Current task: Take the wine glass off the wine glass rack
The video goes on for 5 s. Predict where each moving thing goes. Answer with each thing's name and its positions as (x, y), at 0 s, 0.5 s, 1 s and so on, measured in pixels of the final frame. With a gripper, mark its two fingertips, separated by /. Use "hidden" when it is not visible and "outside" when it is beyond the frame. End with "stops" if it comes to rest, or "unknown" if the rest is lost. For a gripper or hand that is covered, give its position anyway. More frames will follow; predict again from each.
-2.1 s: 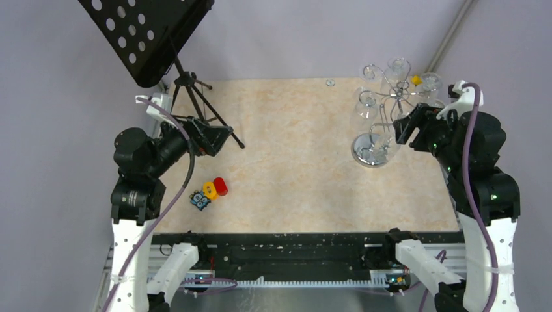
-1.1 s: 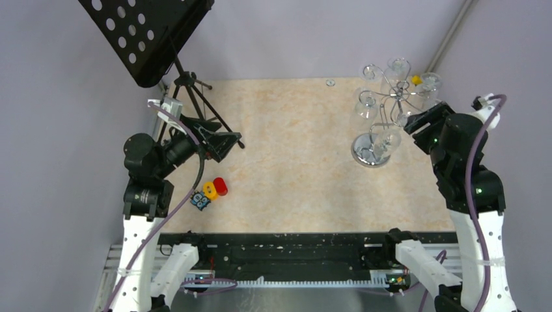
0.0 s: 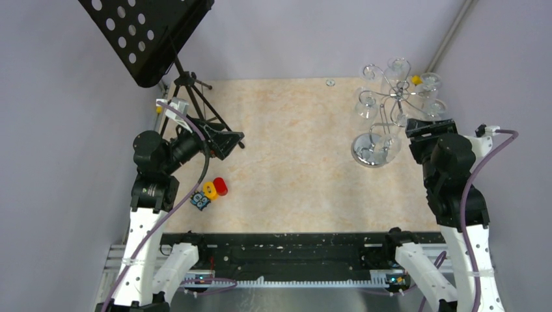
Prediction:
clear round-bowled wine glass: (391, 140) (390, 134) (390, 139) (392, 140) (397, 137) (403, 139) (400, 137) (393, 133) (397, 128) (413, 136) (417, 143)
robot's right gripper: (411, 119)/(416, 133) (415, 122)/(416, 129) (417, 115)/(418, 132) (409, 120)/(409, 130) (410, 125)/(410, 126) (413, 126)/(413, 126) (411, 125)/(411, 125) (403, 117)/(403, 117) (407, 110)/(407, 110) (426, 112)/(426, 112) (432, 124)/(432, 124)

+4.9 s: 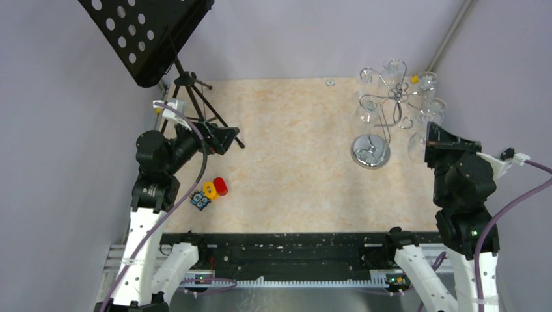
clear round-bowled wine glass: (421, 143) (386, 141) (359, 123) (349, 109) (343, 109) (339, 115) (333, 115) (329, 115) (314, 103) (281, 119) (248, 140)
robot's left gripper: (218, 123)/(237, 127) (228, 125)/(243, 126) (275, 140)/(281, 141) (301, 122)/(291, 115) (319, 115)/(303, 108) (314, 114)/(306, 112) (309, 113)/(306, 113) (312, 116)/(310, 117) (308, 103)/(308, 104) (272, 125)/(276, 126) (237, 143)/(240, 143)
robot's right gripper: (431, 122)/(431, 122) (408, 133)/(408, 133) (374, 119)/(374, 119) (381, 106)/(381, 106) (386, 110)/(386, 110) (385, 116)/(385, 116) (385, 116)/(385, 116) (384, 107)/(371, 112) (374, 106)/(364, 118) (387, 109)/(384, 120) (384, 113)/(382, 125)

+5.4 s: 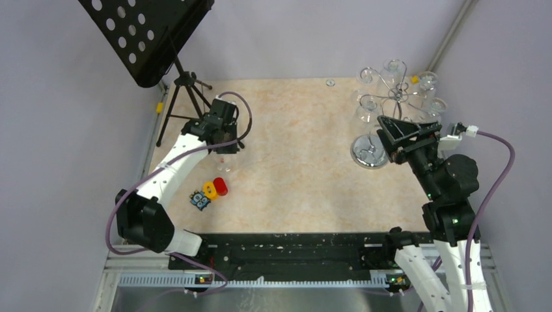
robot's left gripper: (231, 150)/(234, 150) (234, 146)/(237, 146) (226, 142)/(240, 142) (215, 129)/(241, 128) (228, 122)/(252, 126) (232, 123)/(255, 128) (225, 119)/(250, 124) (220, 118)/(245, 122) stops
robot's right gripper: (380, 116)/(379, 128) (377, 118)/(376, 130) (372, 118)/(371, 130) (375, 111)/(377, 122) (389, 93)/(395, 102) (376, 94)/(389, 103) (369, 95)/(379, 102) (371, 102)/(376, 106) (376, 102)/(377, 104) stops

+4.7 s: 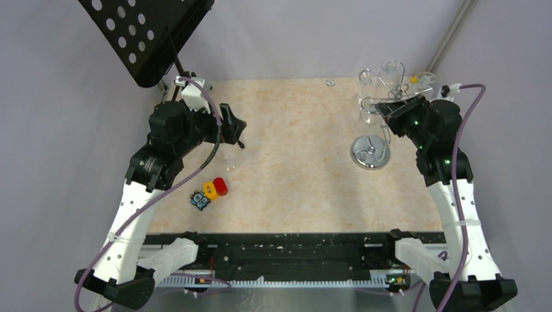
clear short-stemmed wine glass: (368, 114) (368, 114) (368, 115) (368, 116) (371, 118) (367, 115) (371, 114) (380, 123) (379, 128) (369, 134) (362, 118)
robot's left gripper: (219, 117)/(245, 122) (219, 118)/(245, 122) (220, 119)/(245, 123) (219, 117)/(245, 122) (219, 117)/(245, 122) (219, 117)/(245, 122) (219, 118)/(245, 122) (219, 118)/(244, 122) (221, 119)/(246, 123) (238, 122)/(258, 127) (290, 133)/(295, 131)
robot's right gripper: (378, 104)/(379, 106) (378, 103)/(380, 107) (379, 102)/(380, 105) (378, 106)/(378, 106) (383, 106)/(383, 106) (376, 106)/(376, 106) (378, 101)/(378, 101) (395, 106)/(395, 106) (395, 110)/(395, 110) (382, 116)/(382, 117) (376, 107)/(376, 108)

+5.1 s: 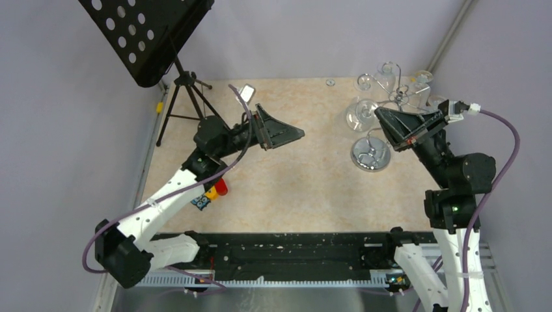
clear short-stemmed wine glass: (361, 115) (359, 117) (358, 116) (359, 113) (356, 113) (348, 114) (338, 116) (328, 120) (273, 129) (261, 145) (254, 157)
robot's left gripper: (300, 133)/(303, 130) (322, 122)/(315, 117) (326, 119)/(320, 113) (330, 116)/(325, 108) (332, 118)/(328, 107) (333, 115)/(327, 107) (327, 111)/(327, 110) (322, 117)/(322, 117) (282, 122)/(283, 122) (265, 149)/(266, 149) (260, 153)/(261, 154)
robot's right gripper: (377, 107)/(377, 107) (376, 111)/(376, 112) (375, 107)/(374, 108) (376, 105)/(375, 105) (376, 104)/(375, 104) (374, 105)/(373, 105) (369, 105)/(369, 105) (368, 102)/(361, 113) (373, 115)/(375, 126) (376, 121)/(379, 131) (375, 121)/(379, 131)

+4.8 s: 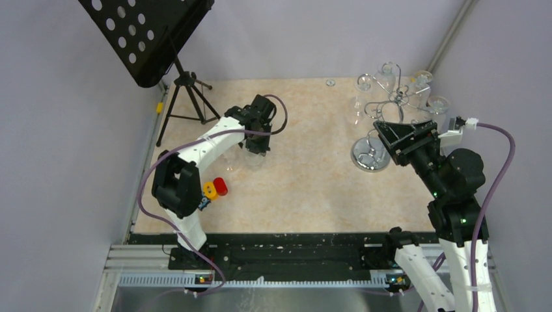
clear slender flute glass: (360, 99) (360, 99) (360, 99) (360, 99) (360, 99) (360, 99) (361, 100) (363, 101) (365, 101) (362, 94) (362, 85)
robot's left gripper: (262, 153)/(263, 153) (261, 157)/(262, 157) (255, 152)/(265, 153) (248, 134)/(270, 137) (245, 124)/(267, 128) (240, 126)/(263, 132) stops
robot's right gripper: (376, 121)/(379, 132) (375, 122)/(378, 132) (369, 121)/(373, 132) (381, 92)/(391, 102) (373, 83)/(385, 91) (369, 81)/(377, 90) (368, 76)/(373, 84) (371, 83)/(371, 83) (374, 82)/(374, 82) (372, 77)/(372, 77) (374, 71)/(374, 71)

